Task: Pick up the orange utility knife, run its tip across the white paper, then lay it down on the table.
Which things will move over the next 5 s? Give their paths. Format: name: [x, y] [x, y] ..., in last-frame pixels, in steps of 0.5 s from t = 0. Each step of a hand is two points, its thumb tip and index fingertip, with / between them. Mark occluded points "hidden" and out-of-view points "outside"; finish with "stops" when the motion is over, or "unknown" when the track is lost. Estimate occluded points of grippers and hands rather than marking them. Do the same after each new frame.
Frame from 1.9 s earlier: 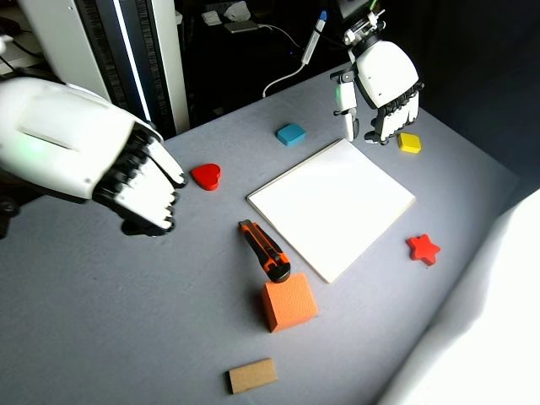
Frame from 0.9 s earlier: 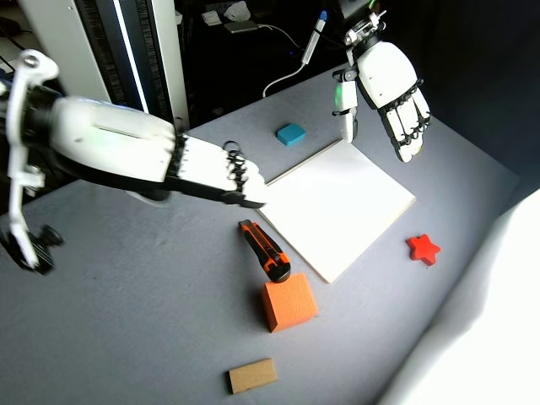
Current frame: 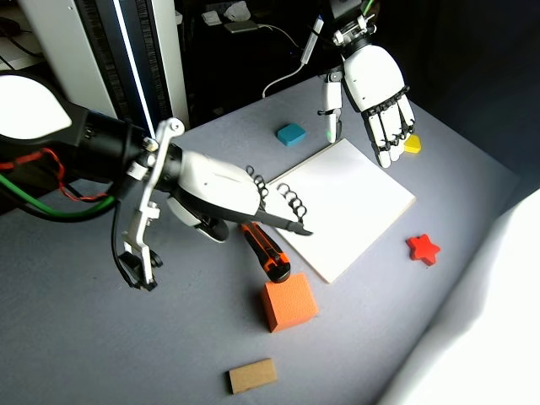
orange cube: [289, 302] [289, 302] [289, 302] [289, 302] [289, 302] [289, 302] [289, 302] [284, 303] [256, 318] stops
left robot hand: [224, 238]/[295, 207] [233, 244]/[308, 213] [224, 235]/[297, 205] [235, 254]/[310, 221] [237, 262]/[309, 227] [240, 268]/[307, 234] [241, 275]/[305, 241] [251, 267]/[297, 249] [261, 272]/[260, 258] [266, 261]/[263, 246] [271, 251]/[267, 234]
right robot hand: [332, 142]/[386, 166] [340, 142]/[395, 165] [340, 143]/[400, 164] [341, 143]/[402, 164] [340, 143]/[399, 164] [337, 144]/[396, 165] [336, 145]/[395, 165] stops

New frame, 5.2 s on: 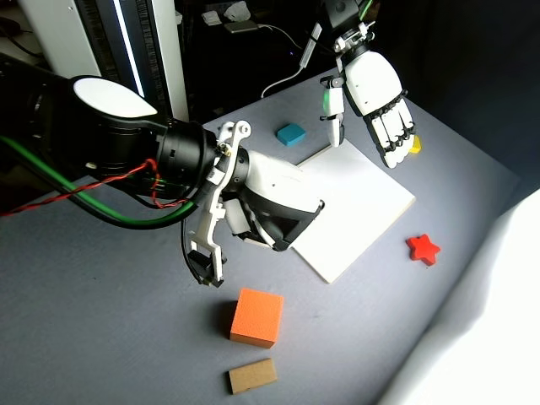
orange and black utility knife: hidden hidden [303, 185] [312, 178] [308, 179] [296, 183] [278, 185] [267, 182] [251, 179] [234, 173] hidden
left robot hand: [273, 246]/[268, 230] [300, 234]/[290, 217] [328, 226]/[310, 209] [350, 223]/[323, 205] [341, 219]/[318, 204] [328, 223]/[305, 207] [313, 226]/[288, 208] [302, 225]/[278, 206] [282, 224]/[259, 204] [243, 232]/[227, 215] [220, 248]/[227, 232]

